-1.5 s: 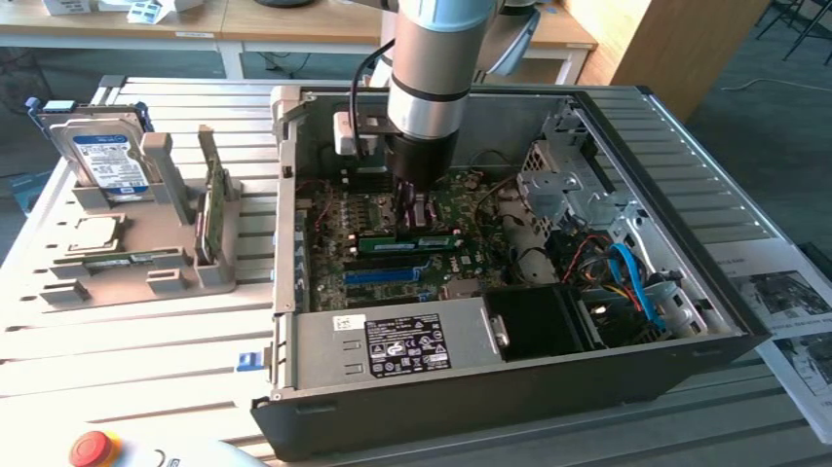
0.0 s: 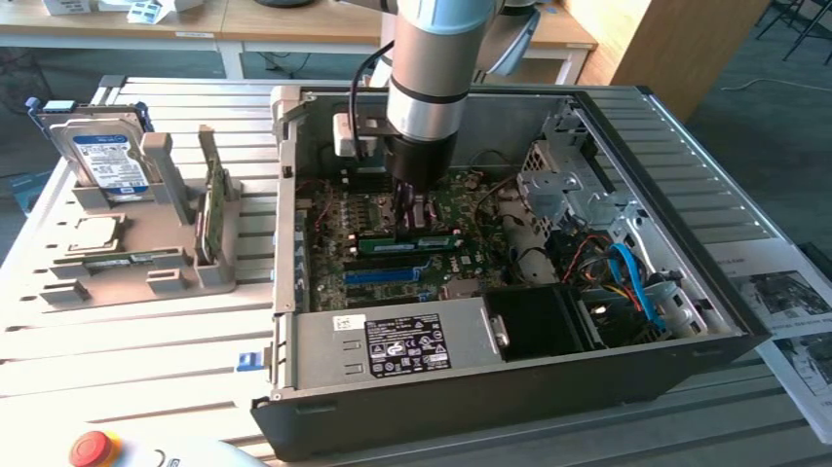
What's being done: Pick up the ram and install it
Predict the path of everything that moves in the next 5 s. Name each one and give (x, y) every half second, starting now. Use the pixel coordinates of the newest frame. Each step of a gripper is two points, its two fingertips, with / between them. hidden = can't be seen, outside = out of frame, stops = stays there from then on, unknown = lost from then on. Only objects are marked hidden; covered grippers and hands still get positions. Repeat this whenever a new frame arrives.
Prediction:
gripper: (399, 241)/(399, 241) (399, 241)/(399, 241) (399, 242)/(399, 242) (399, 242)/(399, 242) (399, 242)/(399, 242) (399, 242)/(399, 242) (399, 239)/(399, 239) (400, 235)/(400, 235) (400, 231)/(400, 231) (401, 226)/(401, 226) (401, 223)/(401, 223)

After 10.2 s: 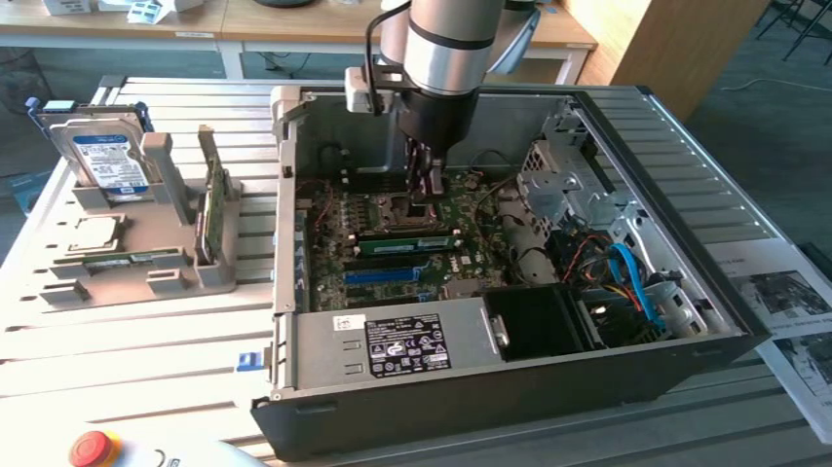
gripper: (412, 215)/(412, 215) (413, 214)/(413, 215) (413, 214)/(413, 214) (413, 212)/(413, 212) (414, 209)/(414, 209) (414, 206)/(414, 206) (415, 203)/(415, 203) (415, 199)/(415, 199) (416, 195)/(416, 195) stops

